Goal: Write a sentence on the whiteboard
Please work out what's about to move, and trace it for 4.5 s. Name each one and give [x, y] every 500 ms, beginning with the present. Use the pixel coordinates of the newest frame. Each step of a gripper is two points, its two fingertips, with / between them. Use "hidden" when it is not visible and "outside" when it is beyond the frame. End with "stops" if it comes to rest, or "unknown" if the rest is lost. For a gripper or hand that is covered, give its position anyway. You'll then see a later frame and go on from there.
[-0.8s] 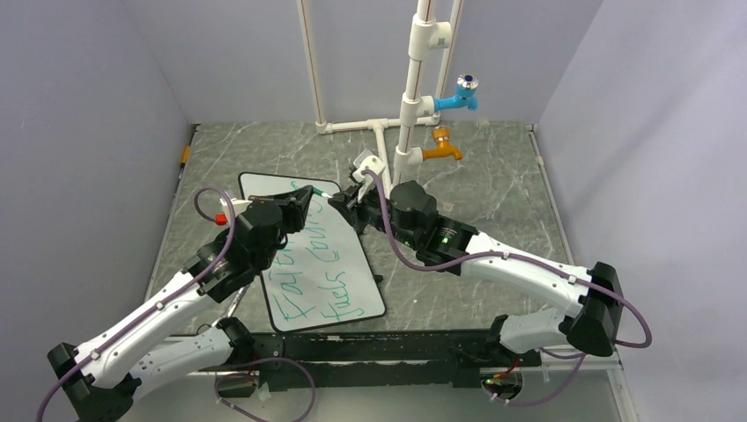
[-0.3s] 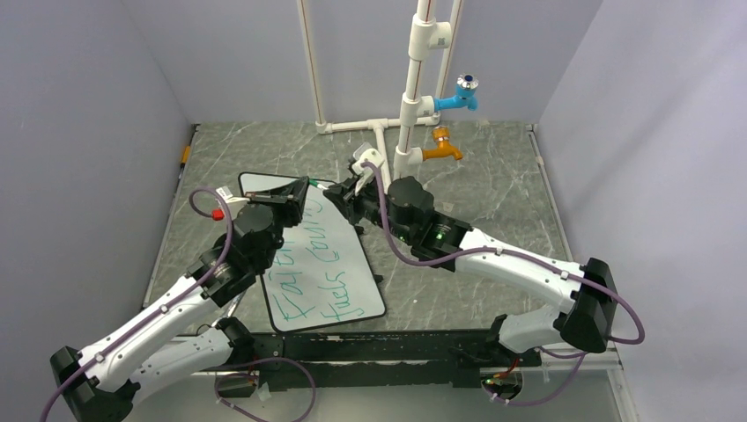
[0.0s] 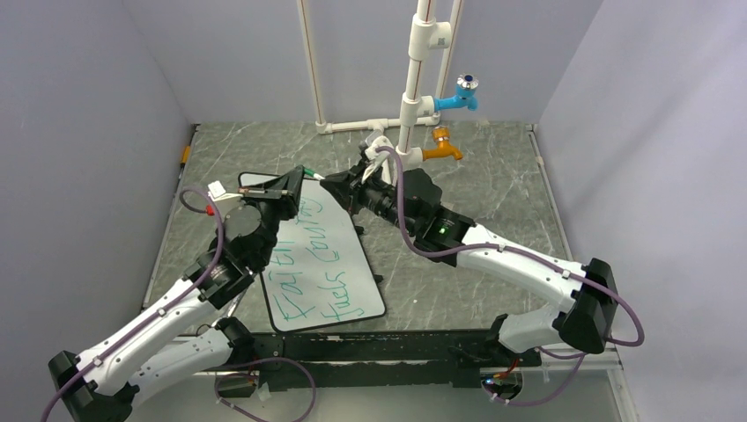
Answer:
white marker with green cap: [330, 182] [321, 168] [323, 168] [351, 183] [394, 227] [415, 261] [417, 272] stops
robot's left gripper: [303, 169]/[303, 168] [294, 155]/[294, 155] [318, 175]/[317, 167] [311, 197]/[318, 181] [268, 192]/[298, 187] [229, 191]/[273, 189] [217, 200]/[262, 198] [209, 201]/[255, 197] [201, 203]/[248, 200] [207, 206]/[253, 206]
robot's right gripper: [321, 181]/[323, 179] [311, 166]/[313, 164] [315, 167]/[318, 165] [339, 175]/[342, 173] [396, 223]/[399, 222] [414, 253]/[417, 252] [413, 255]/[422, 254] [406, 258]/[438, 255] [420, 219]/[456, 215] [442, 208]/[479, 205]

